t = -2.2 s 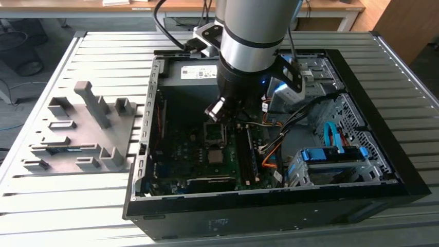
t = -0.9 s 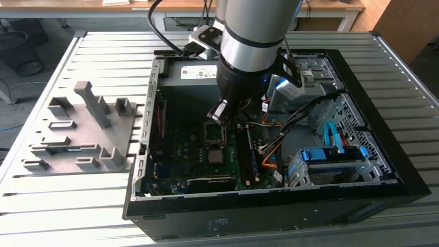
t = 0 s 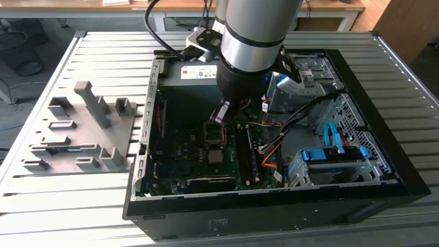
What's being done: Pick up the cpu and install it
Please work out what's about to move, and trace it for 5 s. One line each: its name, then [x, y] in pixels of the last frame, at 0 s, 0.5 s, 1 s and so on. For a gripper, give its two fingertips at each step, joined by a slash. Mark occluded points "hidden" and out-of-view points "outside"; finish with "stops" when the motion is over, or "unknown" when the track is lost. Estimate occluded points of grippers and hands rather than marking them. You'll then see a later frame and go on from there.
gripper: [228, 125]/[228, 125] [229, 120]/[229, 120] [233, 117]/[232, 117] [241, 118]/[241, 118] [241, 121]/[241, 121] [240, 123]/[240, 123] [240, 125]/[240, 125] stops

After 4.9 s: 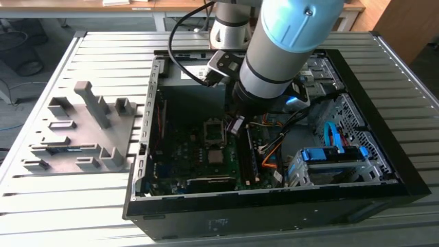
gripper: [238, 127]/[238, 127] [238, 125]/[238, 125] [237, 124]/[237, 124] [237, 125]/[237, 125] [236, 124]/[236, 124] [235, 123]/[235, 123] [233, 123]/[233, 123] stops

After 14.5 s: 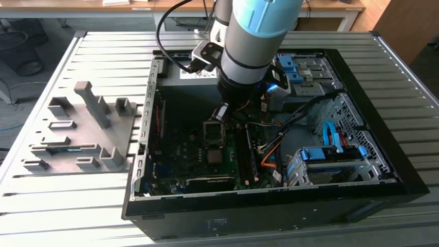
metal CPU socket retention frame: [213, 132] [213, 133] [214, 135] [214, 136] [214, 137] [214, 141] [214, 145] [214, 150] [214, 154] stops
gripper: [227, 116]/[227, 116] [227, 117]/[227, 117] [227, 120]/[227, 120] [228, 126]/[227, 126] [228, 131]/[228, 131] [228, 134]/[228, 134] [228, 136]/[228, 136] [226, 139]/[226, 139] [224, 141]/[224, 141] [223, 143]/[223, 143] [223, 147]/[223, 147]

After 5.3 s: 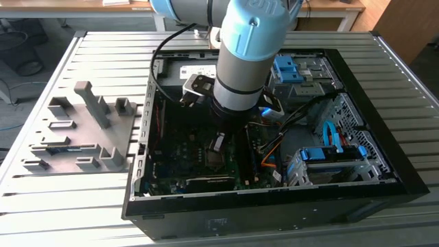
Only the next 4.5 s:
gripper: [223, 148]/[223, 148] [223, 148]/[223, 149] [223, 146]/[223, 146] [223, 140]/[223, 141] [223, 136]/[223, 136] [223, 139]/[223, 139] [223, 140]/[223, 140] [223, 137]/[223, 137] [222, 135]/[222, 135] [226, 135]/[226, 135]

